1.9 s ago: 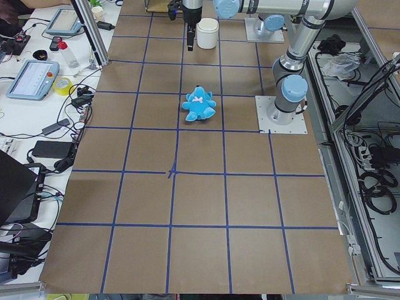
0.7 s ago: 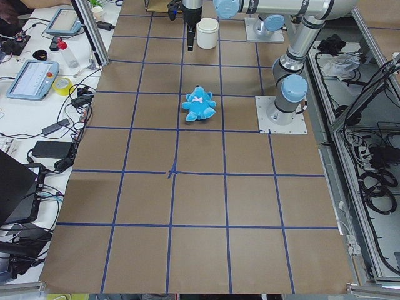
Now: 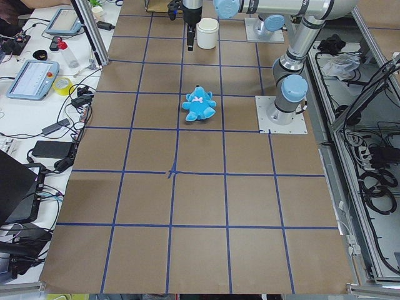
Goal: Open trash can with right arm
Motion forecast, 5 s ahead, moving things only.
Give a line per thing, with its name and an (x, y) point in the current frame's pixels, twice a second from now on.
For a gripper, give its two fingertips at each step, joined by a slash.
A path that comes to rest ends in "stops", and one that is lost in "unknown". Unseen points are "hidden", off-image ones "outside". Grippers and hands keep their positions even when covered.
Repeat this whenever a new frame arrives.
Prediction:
robot's right gripper: outside outside (199, 12)/(199, 12) (204, 18)/(204, 18) (208, 19)/(208, 19) (207, 21)/(207, 21) (206, 21)/(206, 21) (206, 22)/(206, 22) (206, 22)/(206, 22) (207, 17)/(207, 17) (204, 3)/(204, 3)

